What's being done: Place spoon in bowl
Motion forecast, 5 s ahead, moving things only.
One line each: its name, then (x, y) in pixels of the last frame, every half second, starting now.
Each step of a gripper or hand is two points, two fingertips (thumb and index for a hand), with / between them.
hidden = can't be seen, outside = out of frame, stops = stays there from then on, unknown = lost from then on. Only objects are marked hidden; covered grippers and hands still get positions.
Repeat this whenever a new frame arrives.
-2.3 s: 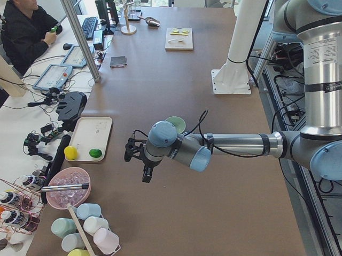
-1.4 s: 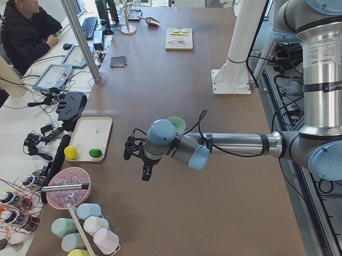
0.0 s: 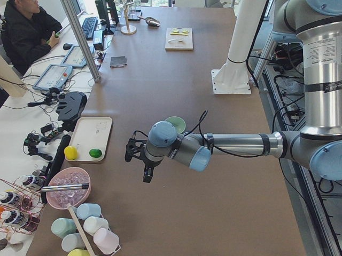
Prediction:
light green bowl: (175, 126) (175, 126) (175, 126) (175, 126) hidden hidden (175, 126) (175, 126) (174, 125) (172, 121) (170, 112)
robot's left gripper: (145, 178)/(149, 159) (145, 177)/(149, 159) (140, 171)/(145, 153) (138, 157)/(145, 141) (149, 138)/(154, 123) (161, 138)/(165, 124) (169, 141)/(173, 128) (171, 143)/(174, 132) (171, 141)/(173, 132) (170, 135)/(171, 134) (169, 121)/(169, 120)

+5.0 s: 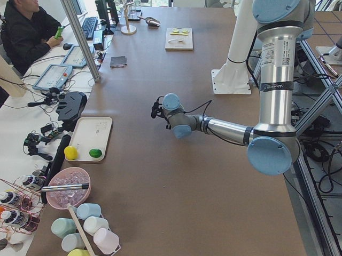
light green bowl: (170, 113) (167, 94) (163, 76) (164, 74) (165, 76) stops
person's right hand: (56, 36)/(63, 38) (56, 35)/(62, 36) (55, 33)/(62, 35) (54, 34)/(60, 36) (54, 35)/(59, 37) (54, 35)/(58, 37) (54, 35)/(58, 37) (53, 33)/(56, 36) stops
robot's left gripper: (170, 122)/(170, 122) (157, 91)/(157, 91) (161, 80)/(161, 80) (164, 82)/(164, 81) (164, 84)/(164, 82) (160, 79)/(161, 73) (149, 84)/(150, 73) (141, 88)/(143, 77) stops
robot's right gripper: (172, 4)/outside (168, 3)/outside (167, 4)/(167, 1) (168, 6)/(167, 2) (168, 6)/(167, 3) (168, 10)/(167, 7) (169, 21)/(168, 17) (169, 35)/(168, 31) (172, 41)/(170, 37) (173, 43)/(172, 39) (173, 44)/(172, 42)

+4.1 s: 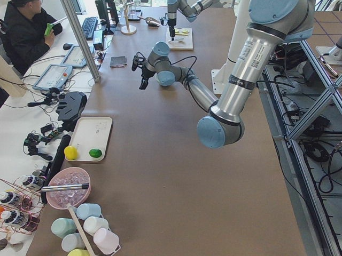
white spoon: (176, 41) (176, 40) (176, 40) (172, 39) (165, 37) (162, 45) (161, 59) (160, 72) (160, 73) stops
robot's left gripper: (140, 89)/(142, 78) (141, 89)/(143, 78) (141, 89)/(143, 78) (140, 89)/(142, 78) (131, 103)/(136, 91) (125, 119)/(131, 107) (124, 126)/(130, 113) (124, 128)/(130, 115) stops
robot's right gripper: (172, 42)/(171, 38) (173, 44)/(172, 40) (173, 43)/(172, 42) (170, 40)/(169, 39) (160, 39)/(160, 38) (154, 50)/(154, 49) (152, 66)/(152, 65) (155, 73)/(155, 72) (156, 75)/(157, 74) stops

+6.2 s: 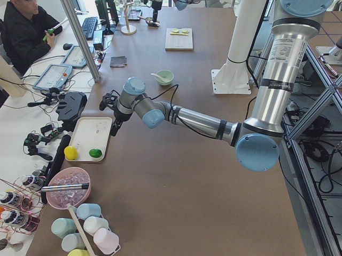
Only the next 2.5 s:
robot's left gripper: (113, 133)/(120, 120) (114, 146)/(120, 133) (116, 169)/(125, 154) (129, 180)/(135, 163) (132, 174)/(136, 156) (138, 174)/(142, 156)
robot's right gripper: (153, 30)/(153, 25) (154, 17)/(155, 12) (162, 9)/(161, 4) (169, 9)/(169, 5) stops

